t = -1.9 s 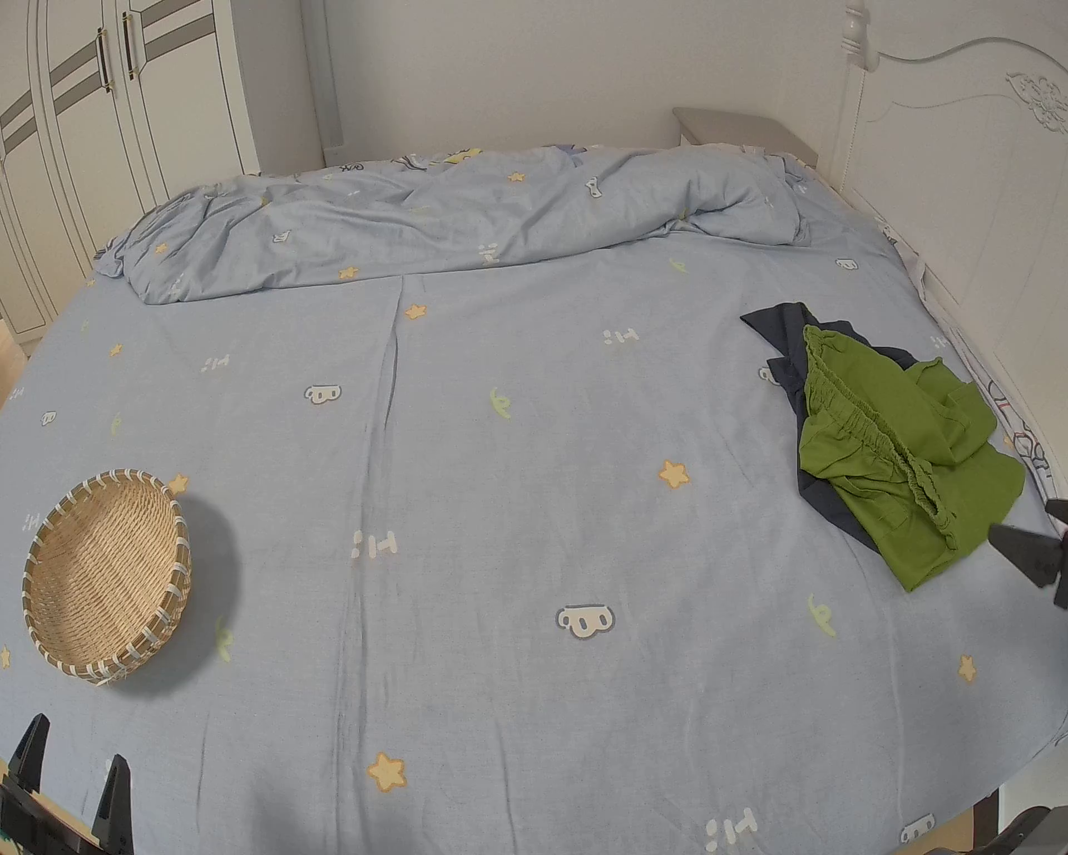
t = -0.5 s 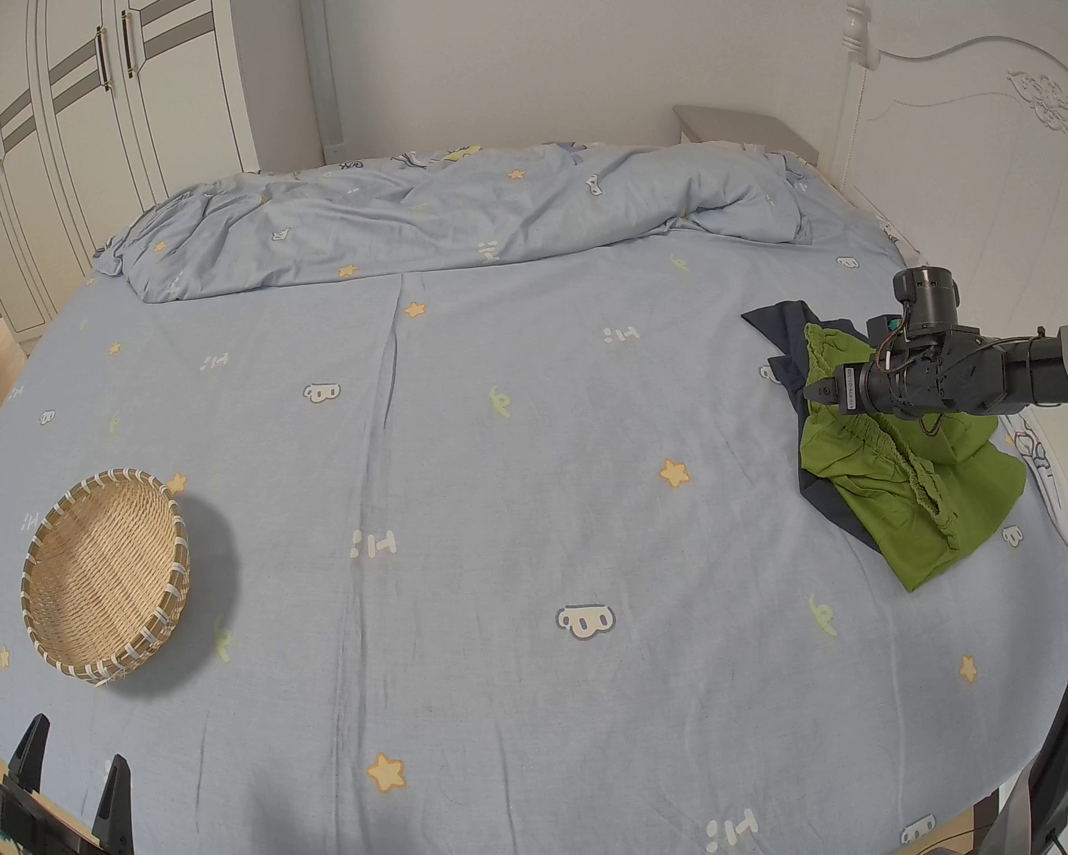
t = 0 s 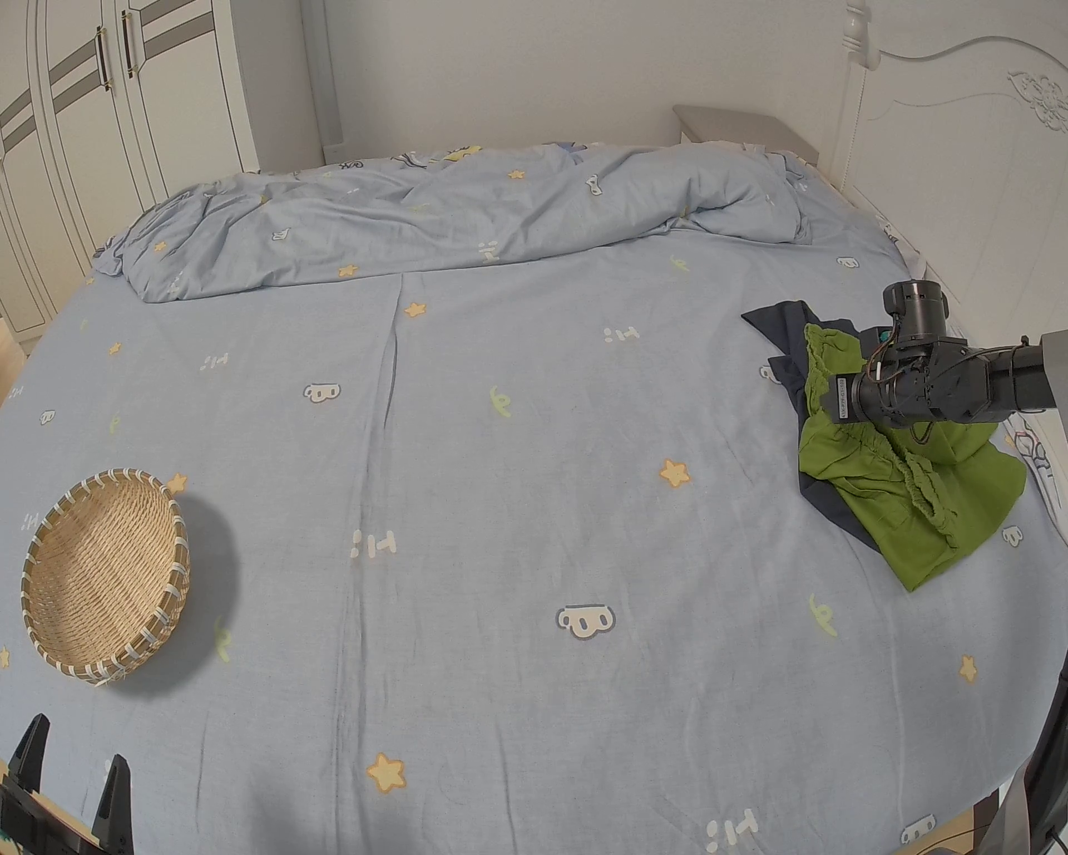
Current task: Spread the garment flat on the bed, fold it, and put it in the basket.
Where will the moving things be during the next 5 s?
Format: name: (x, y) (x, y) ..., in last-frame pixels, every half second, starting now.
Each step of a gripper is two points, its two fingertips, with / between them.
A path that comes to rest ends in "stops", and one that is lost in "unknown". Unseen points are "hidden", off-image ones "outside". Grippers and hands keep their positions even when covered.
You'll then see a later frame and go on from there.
green shorts: (903, 451) (902, 453) (875, 485) (829, 522) (731, 528) (616, 549) (576, 578) (567, 590) stops
robot's left gripper: (45, 713)/(121, 755) (45, 713)/(121, 755) (45, 713)/(121, 755) (45, 713)/(121, 755) (45, 713)/(121, 755) (45, 713)/(121, 755) (45, 713)/(121, 755) (45, 713)/(121, 755) (44, 711)/(121, 755) outside/(37, 673) (160, 575)/(213, 598)
robot's right gripper: (825, 401)/(846, 399) (821, 404)/(827, 404) (775, 416)/(783, 417) (721, 427)/(731, 426) (592, 374)/(604, 373) (438, 352)/(454, 351) (421, 448)/(465, 441) (418, 492)/(531, 470) (635, 479)/(724, 478) (732, 467)/(806, 476) (758, 477)/(827, 487)

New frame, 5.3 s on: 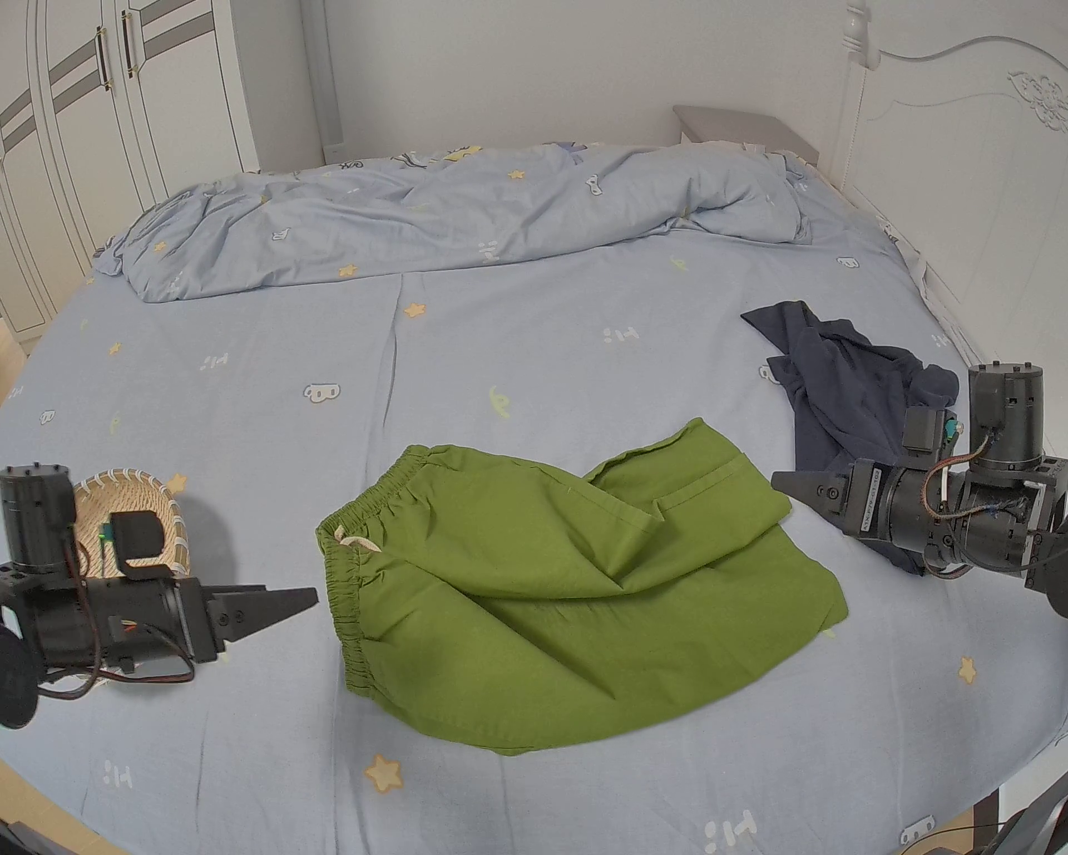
green shorts: (567, 590) (567, 590) (567, 590) (567, 590) (566, 592) (566, 593) (566, 592) (551, 587) (532, 581) stops
robot's left gripper: (262, 583)/(310, 592) (334, 647)/(375, 649) (351, 649)/(393, 654) (363, 653)/(405, 661) (369, 669)/(408, 676) (360, 673)/(399, 683) (366, 671)/(371, 672) (314, 669)/(317, 669) (274, 669)/(277, 669) stops
robot's right gripper: (776, 480)/(842, 492) (790, 490)/(855, 502) (790, 495)/(854, 506) (786, 502)/(851, 512) (786, 504)/(851, 514) (787, 504)/(853, 514) (788, 505)/(853, 515) (804, 498)/(865, 513) (810, 555)/(859, 574) (800, 606)/(836, 613) (782, 627)/(812, 635)

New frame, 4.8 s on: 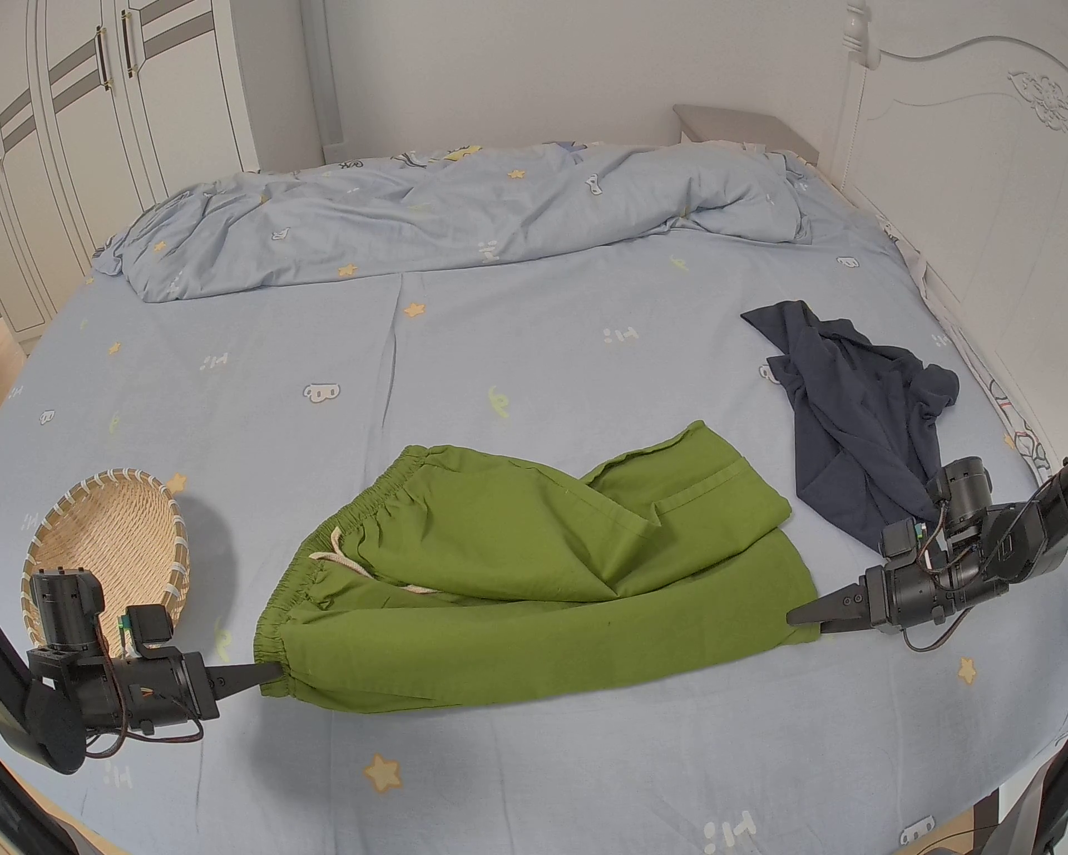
green shorts: (531, 579) (531, 581) (531, 581) (532, 581) (532, 581) (534, 582) (537, 604) (540, 654) (541, 690) (542, 697) (544, 699)
robot's left gripper: (274, 665)/(277, 664) (276, 667)/(279, 666) (278, 668)/(281, 668) (279, 669)/(282, 668) (279, 668)/(282, 668) (277, 669)/(280, 669) (270, 688)/(273, 688) (256, 744)/(259, 743) (254, 783)/(258, 783) (259, 797)/(263, 797) (252, 812)/(299, 810)
robot's right gripper: (790, 619)/(820, 628) (777, 633)/(808, 641) (788, 628)/(817, 638) (777, 631)/(804, 642) (785, 634)/(804, 643) (806, 633)/(808, 634) (831, 649)/(833, 650) (852, 711)/(855, 711) (844, 788)/(848, 787) (834, 804)/(838, 802) (816, 818)/(851, 804)

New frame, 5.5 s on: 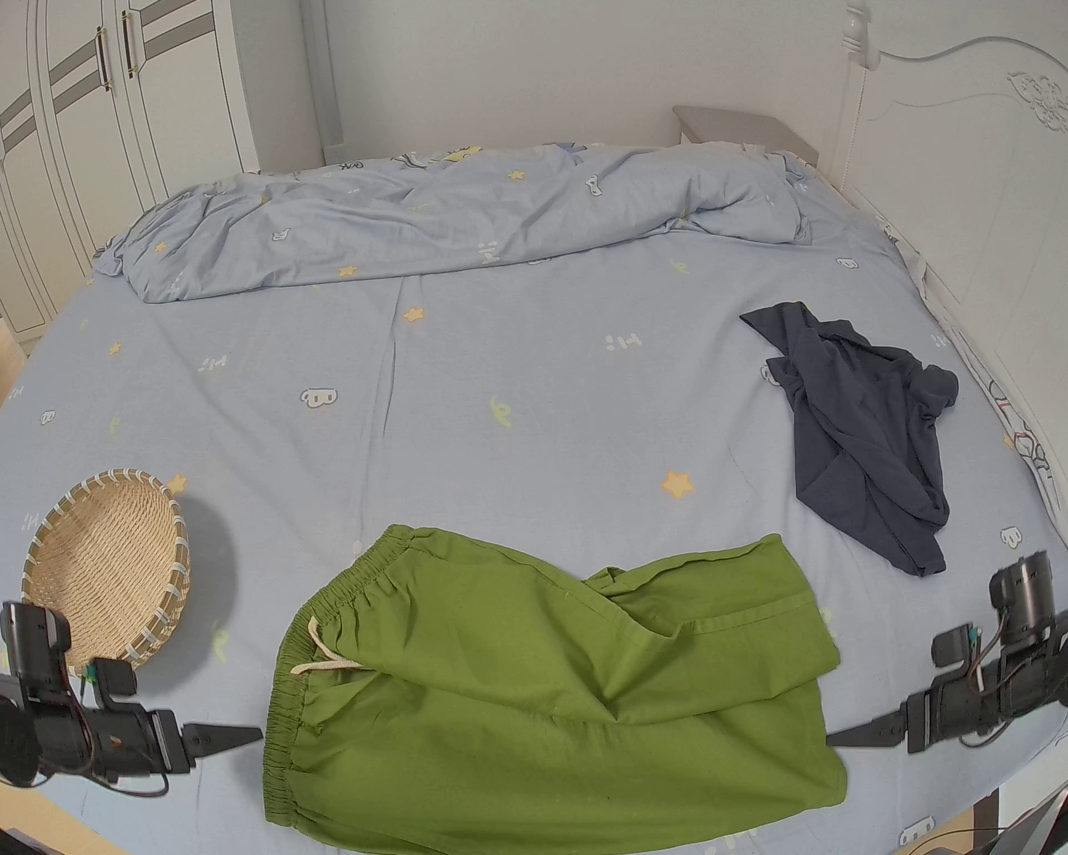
robot's left gripper: (211, 739)/(260, 734) (194, 513)/(254, 489) (315, 485)/(381, 463) (368, 527)/(435, 510) (400, 537)/(421, 532) (382, 521)/(389, 519) (371, 515)/(377, 513) stops
robot's right gripper: (829, 743)/(873, 725) (843, 498)/(885, 494) (815, 480)/(859, 479) (805, 498)/(851, 496) (807, 506)/(853, 503) (806, 509)/(852, 507) (775, 578)/(823, 568) (758, 612)/(807, 596) (746, 589)/(795, 572) (741, 593)/(791, 578) (744, 608)/(793, 592)

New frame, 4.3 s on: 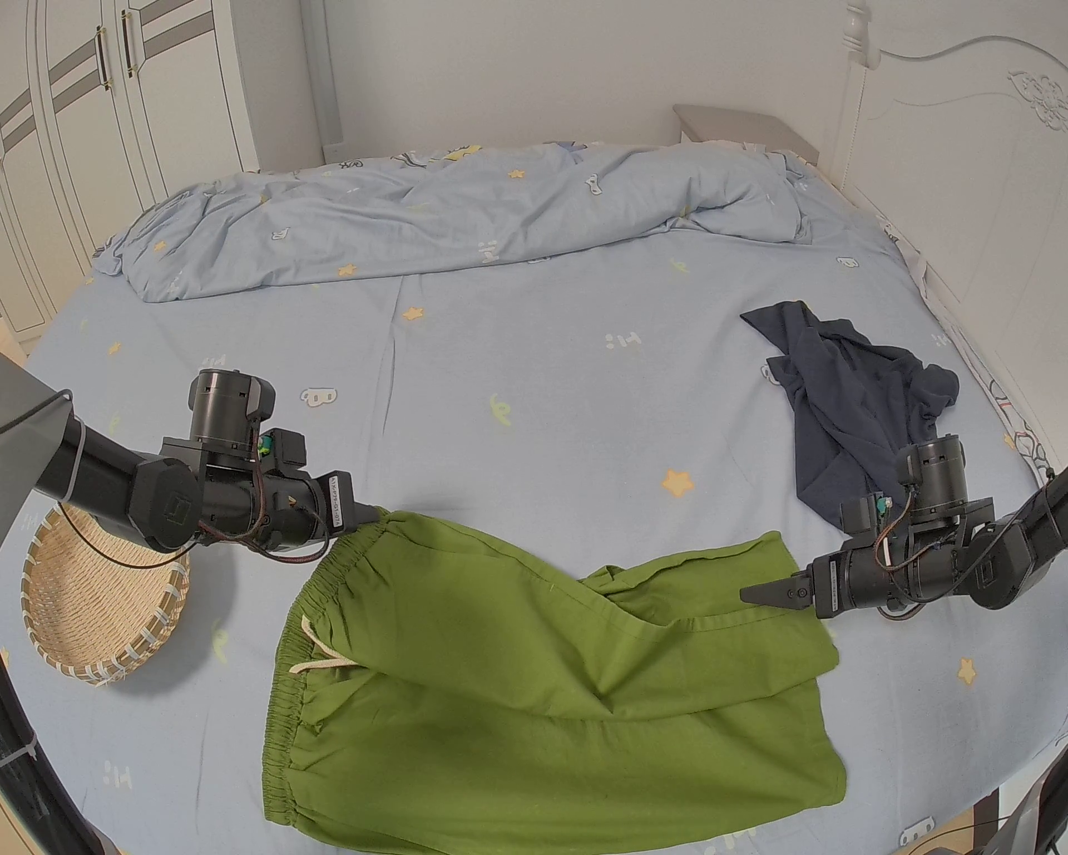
green shorts: (539, 693) (539, 693) (539, 693) (539, 693) (538, 695) (537, 696) (537, 696) (537, 696) (540, 691) (545, 682) (549, 673)
robot's left gripper: (370, 514)/(376, 512) (370, 514)/(376, 512) (370, 514)/(376, 512) (370, 514)/(376, 512) (362, 516)/(368, 514) (358, 515)/(364, 513) (359, 516)/(365, 515) (359, 516)/(366, 514) (360, 517)/(366, 515) (355, 513)/(361, 511) (320, 493)/(326, 491)
robot's right gripper: (743, 595)/(792, 579) (743, 600)/(792, 585) (746, 612)/(793, 596) (773, 601)/(778, 599) (793, 582)/(797, 581) (790, 646)/(805, 640) (789, 685)/(842, 661) (805, 650)/(857, 628) (822, 645)/(827, 642) (829, 633)/(833, 631) (857, 528)/(861, 527)

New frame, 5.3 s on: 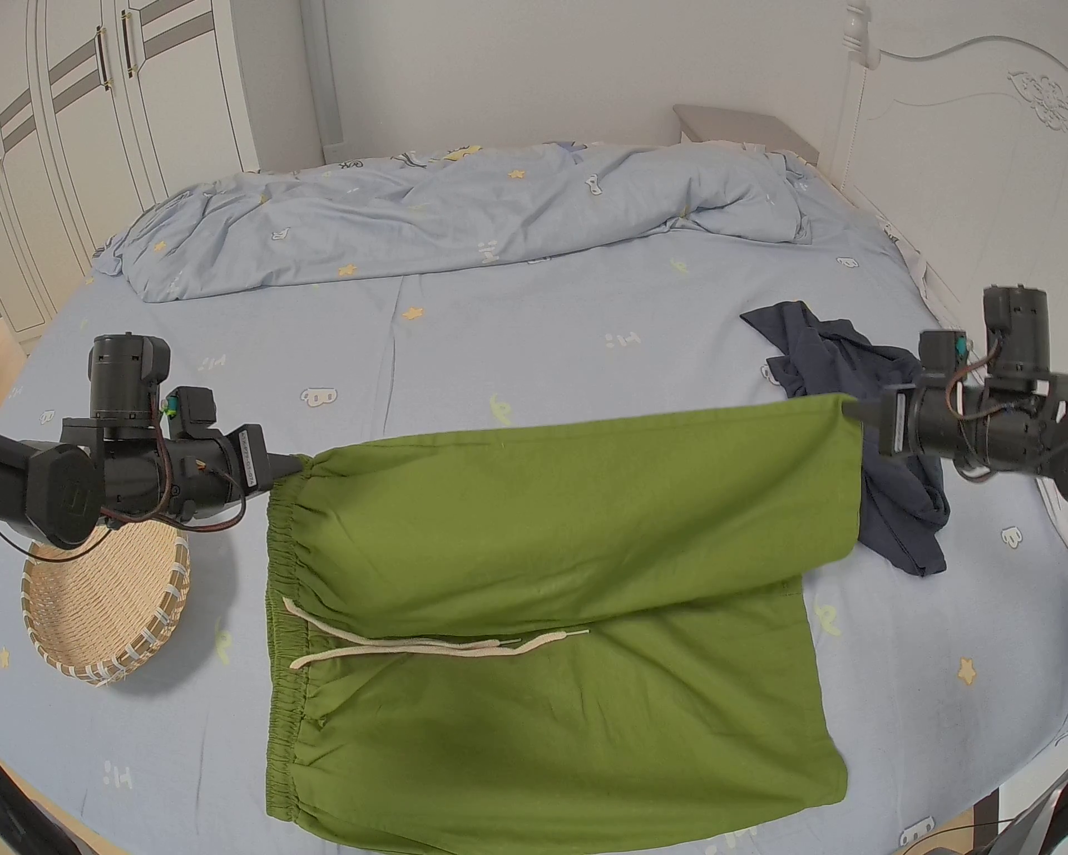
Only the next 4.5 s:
green shorts: (552, 630) (541, 596) (536, 591) (536, 594) (540, 606) stops
robot's left gripper: (292, 464)/(297, 461) (258, 425)/(263, 422) (260, 417)/(265, 414) (270, 422)/(275, 419) (267, 437)/(304, 419) (260, 441)/(315, 410) (245, 589)/(295, 550) (256, 752)/(297, 726) (275, 789)/(320, 767) (285, 756)/(330, 736)
robot's right gripper: (846, 405)/(851, 405) (772, 340)/(777, 340) (736, 334)/(741, 333) (721, 345)/(725, 345) (692, 357)/(734, 354) (696, 357)/(761, 357) (763, 468)/(829, 480) (800, 517)/(864, 532) (810, 521)/(873, 535) (810, 520)/(873, 535)

